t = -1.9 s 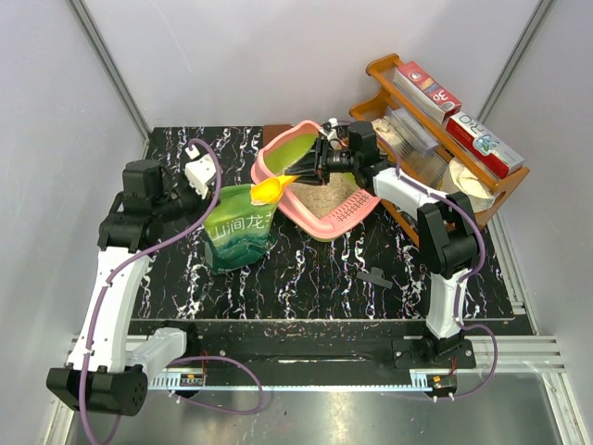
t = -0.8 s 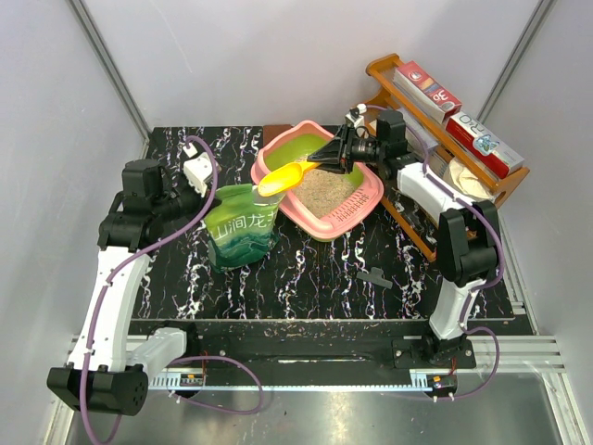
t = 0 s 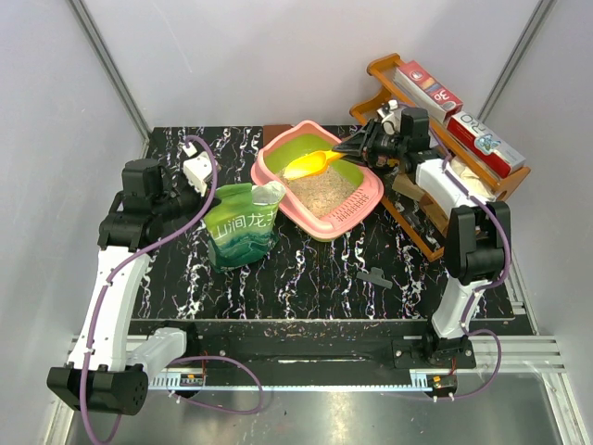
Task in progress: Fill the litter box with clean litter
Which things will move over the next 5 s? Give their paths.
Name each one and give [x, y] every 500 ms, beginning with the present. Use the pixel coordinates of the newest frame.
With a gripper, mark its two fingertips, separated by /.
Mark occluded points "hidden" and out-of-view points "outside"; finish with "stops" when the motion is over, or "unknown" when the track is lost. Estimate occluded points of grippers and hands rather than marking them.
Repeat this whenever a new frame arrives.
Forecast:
yellow plastic scoop: [312, 163] [320, 159] [327, 155] [307, 138] [279, 176] [274, 184] [269, 191] hidden hidden hidden hidden
robot's left gripper: [220, 199]/[220, 199] [220, 199]/[220, 199] [219, 201]/[221, 202] [224, 193]/[235, 205] [237, 202]/[237, 202] [238, 206]/[238, 206] [241, 199]/[241, 199] [240, 197]/[240, 197] [235, 195]/[235, 195] [235, 199]/[235, 199] [235, 200]/[235, 200]
robot's right gripper: [335, 150]/[337, 154] [352, 148]/[356, 151] [336, 145]/[342, 143] [322, 127]/[328, 123] [293, 162]/[296, 156] [278, 183]/[281, 178] [270, 184]/[276, 181] [265, 193]/[271, 191] [259, 201]/[264, 198] [256, 203]/[261, 200] [249, 211]/[253, 209]

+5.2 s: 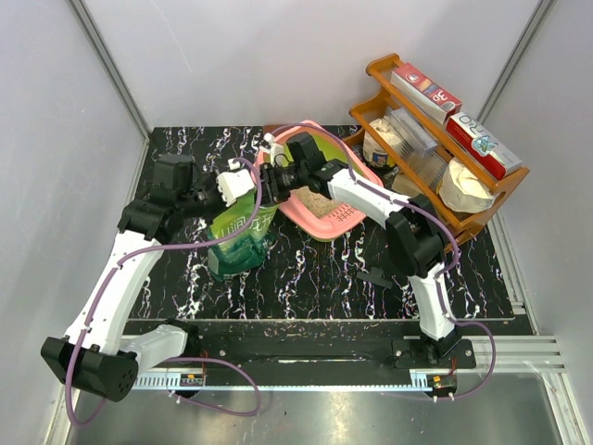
yellow plastic scoop: hidden [261, 187] [268, 181] [275, 177] [289, 167] [306, 153] [317, 159] [313, 166] [303, 160] [286, 142] [265, 182]
robot's right gripper: [249, 208]/[252, 207] [266, 176]/[268, 179] [282, 165]/[283, 169] [293, 160]/[294, 165] [308, 153]/[309, 157] [328, 139]/[330, 143] [334, 145]/[338, 149] [326, 153]/[330, 156] [310, 149]/[316, 146] [299, 131]/[302, 126] [272, 172]/[274, 167]

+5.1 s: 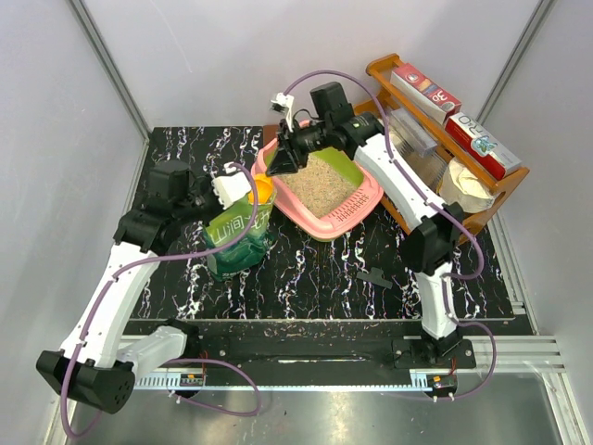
yellow plastic scoop: [262, 187] [268, 211] hidden hidden hidden hidden hidden [248, 220] [253, 216] [255, 212] [256, 207]
green litter bag: [239, 233] [246, 241] [246, 241] [234, 247] [230, 249] [231, 248] [225, 256] stops
robot's left gripper: [228, 198]/[228, 198] [231, 217]/[231, 217] [231, 211]/[231, 211] [229, 216]/[229, 216] [225, 217]/[225, 217] [226, 216]/[226, 216] [227, 220]/[227, 220] [217, 222]/[217, 222] [214, 225]/[214, 225] stops
robot's right gripper: [266, 174]/[268, 169] [266, 205]/[271, 201] [264, 213]/[270, 211] [246, 227]/[250, 225] [241, 222]/[246, 219] [237, 223]/[242, 220] [232, 237]/[236, 237] [250, 215]/[253, 218] [264, 203]/[266, 206] [267, 194]/[269, 197] [271, 189]/[272, 193]

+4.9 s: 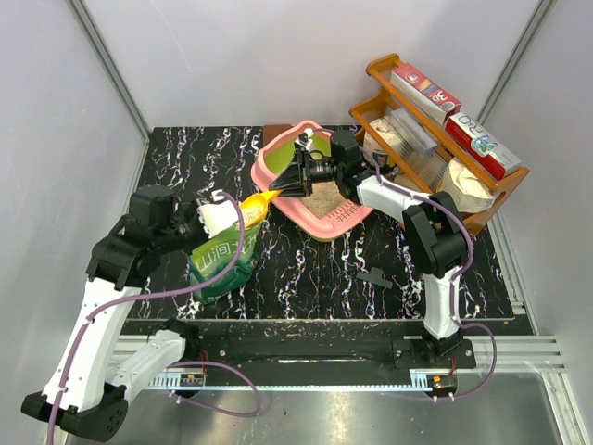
yellow plastic scoop: [256, 208] [260, 205] [265, 203] [274, 194] [285, 180] [289, 172] [293, 166] [301, 165] [310, 173] [319, 176] [323, 180]
robot's right gripper: [270, 189]/[272, 193] [276, 188]/[277, 192] [283, 185]/[284, 189] [295, 177]/[295, 181] [307, 165]/[307, 170] [311, 160]/[311, 165] [315, 156]/[316, 161] [319, 157]/[321, 163] [325, 163]/[326, 170] [336, 166]/[339, 172] [332, 167]/[337, 170]

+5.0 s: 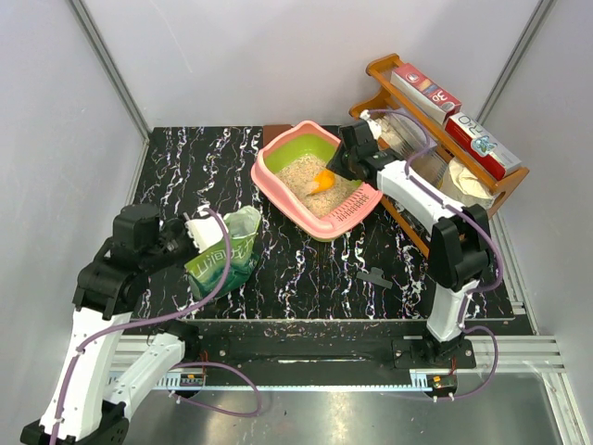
yellow plastic scoop: [323, 180] [332, 162] [281, 177] [263, 207] [248, 220] [254, 215] [250, 214] hidden hidden [251, 220] [259, 211]
green litter bag: [224, 255] [225, 260] [227, 260] [227, 260] [231, 257] [242, 248] [239, 249] [240, 251] stops
robot's left gripper: [205, 235]/[205, 235] [209, 240]/[209, 240] [212, 238]/[212, 238] [211, 238]/[211, 238] [216, 226]/[216, 226] [222, 226]/[222, 226] [223, 223]/[223, 223] [226, 222]/[226, 222] [226, 222]/[226, 222] [220, 222]/[220, 222] [219, 224]/[219, 224]
robot's right gripper: [331, 166]/[337, 169] [335, 152]/[342, 151] [298, 163]/[301, 156] [262, 206]/[262, 200] [248, 213]/[252, 207] [261, 210]/[266, 204] [253, 214]/[257, 208] [251, 223]/[256, 218] [249, 228]/[253, 226] [254, 212]/[257, 214] [269, 197]/[271, 201]

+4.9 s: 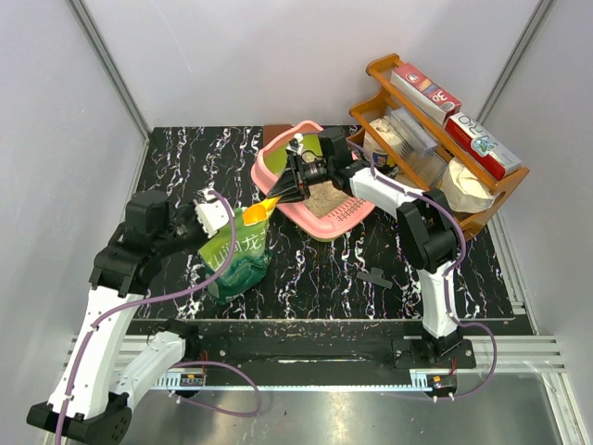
yellow plastic scoop: [258, 212] [262, 205] [262, 205] [267, 203] [270, 200] [273, 199] [282, 190] [295, 173] [302, 157] [314, 164] [332, 177]
robot's right gripper: [269, 197]/[271, 201] [275, 187]/[278, 191] [277, 186]/[279, 191] [284, 183]/[287, 187] [287, 178]/[289, 182] [294, 179]/[295, 184] [303, 172]/[304, 177] [318, 158]/[318, 163] [324, 143]/[326, 148] [332, 150]/[335, 154] [338, 164]/[344, 165]

